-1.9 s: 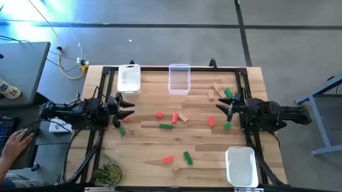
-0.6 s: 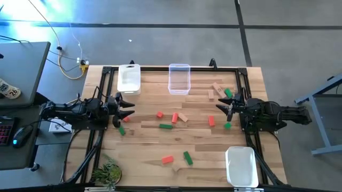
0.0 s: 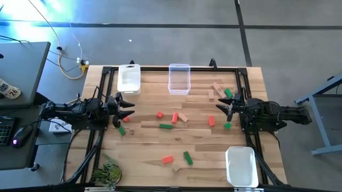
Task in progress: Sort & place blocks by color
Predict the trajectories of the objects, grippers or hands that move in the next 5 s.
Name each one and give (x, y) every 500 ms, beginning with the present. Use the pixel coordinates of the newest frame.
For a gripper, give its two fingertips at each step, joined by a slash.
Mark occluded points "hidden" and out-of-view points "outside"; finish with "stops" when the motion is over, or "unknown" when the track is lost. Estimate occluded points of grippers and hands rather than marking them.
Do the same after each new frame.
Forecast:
robot's left gripper: (135, 106)/(135, 112) (135, 106)/(135, 112) (135, 106)/(135, 112) (135, 106)/(135, 111) (135, 106)/(135, 111) (132, 104)/(132, 109) (128, 104)/(128, 111) (134, 111)/(134, 117) (130, 117)/(130, 123) (131, 121)/(130, 127) (131, 123)/(130, 129)

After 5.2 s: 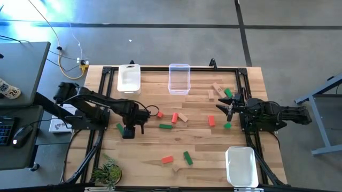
robot's left gripper: (132, 125)/(131, 131) (132, 124)/(132, 130) (133, 125)/(132, 130) (132, 126)/(132, 131) (135, 128)/(135, 131) (151, 116)/(151, 119) (146, 92)/(147, 95) (133, 78)/(136, 81) (131, 79)/(134, 81) (131, 81)/(135, 82) (131, 81)/(136, 83)

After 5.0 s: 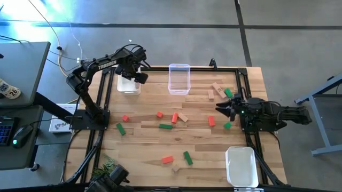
red rectangular block: (211, 121) (211, 121) (211, 121) (211, 121) (211, 121) (211, 121) (205, 113) (193, 98) (183, 87) (182, 86) (181, 85)
robot's left gripper: (131, 81)/(136, 83) (136, 80)/(141, 83) (141, 76)/(146, 79) (141, 76)/(146, 79) (141, 76)/(146, 79) (141, 76)/(145, 79) (141, 76)/(145, 79) (141, 76)/(146, 79) (142, 76)/(146, 80) (145, 80)/(149, 84) (150, 88)/(153, 92)
robot's right gripper: (215, 108)/(216, 105) (219, 103)/(217, 100) (217, 101)/(217, 98) (210, 112)/(215, 111) (208, 119)/(214, 118) (209, 122)/(216, 121) (211, 123)/(213, 123) (194, 112)/(196, 112) (182, 84)/(184, 84) (179, 82)/(180, 81) (179, 87)/(182, 86)

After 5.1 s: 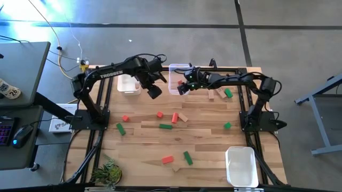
robot's left gripper: (151, 91)/(154, 95) (154, 99)/(156, 104) (161, 110)/(161, 116) (168, 115)/(168, 122) (167, 123)/(167, 129) (165, 124)/(164, 130) (163, 123)/(162, 129) (162, 125)/(162, 128) (165, 121)/(164, 123) (171, 113)/(171, 115) (178, 107)/(177, 109)
robot's right gripper: (179, 88)/(183, 86) (180, 83)/(184, 81) (186, 73)/(190, 72) (189, 72)/(193, 71) (188, 79)/(192, 77) (190, 81)/(194, 79) (191, 83)/(195, 80) (190, 85)/(194, 83) (188, 90)/(192, 89) (186, 101)/(189, 100) (186, 108)/(190, 107)

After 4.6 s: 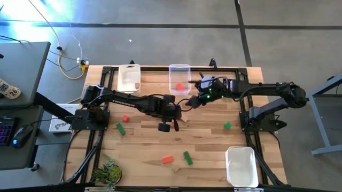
robot's left gripper: (173, 112)/(173, 114) (181, 106)/(180, 109) (185, 103)/(184, 106) (187, 102)/(186, 106) (184, 97)/(183, 104) (183, 95)/(183, 102) (183, 95)/(183, 102) (182, 91)/(183, 98) (180, 92)/(182, 99) (171, 99)/(172, 105) (165, 83)/(167, 89)
robot's right gripper: (186, 105)/(189, 103) (186, 109)/(190, 107) (188, 109)/(192, 108) (189, 107)/(190, 107) (199, 115)/(200, 115) (210, 135)/(211, 134) (226, 155)/(227, 154) (241, 164)/(242, 164) (242, 165)/(244, 164) (237, 163)/(242, 161) (227, 156)/(232, 155)

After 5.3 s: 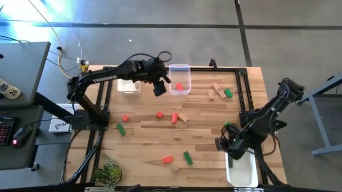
long wooden block: (219, 90) (219, 90) (219, 90) (219, 90) (219, 90) (219, 90) (219, 89) (218, 86) (213, 81) hidden hidden
robot's left gripper: (161, 76)/(163, 82) (157, 73)/(160, 79) (154, 69)/(158, 75) (152, 66)/(155, 72) (150, 65)/(154, 70) (150, 65)/(154, 70) (150, 65)/(154, 70) (151, 66)/(155, 71) (155, 71)/(159, 75) (158, 77)/(162, 80) (164, 82)/(167, 85)
robot's right gripper: (222, 146)/(226, 145) (217, 112)/(221, 111) (216, 90)/(220, 88) (217, 87)/(223, 84) (216, 90)/(221, 87) (216, 91)/(221, 87) (217, 91)/(221, 89) (219, 91)/(221, 89) (210, 82)/(212, 80) (198, 82)/(200, 79) (186, 89)/(188, 86)

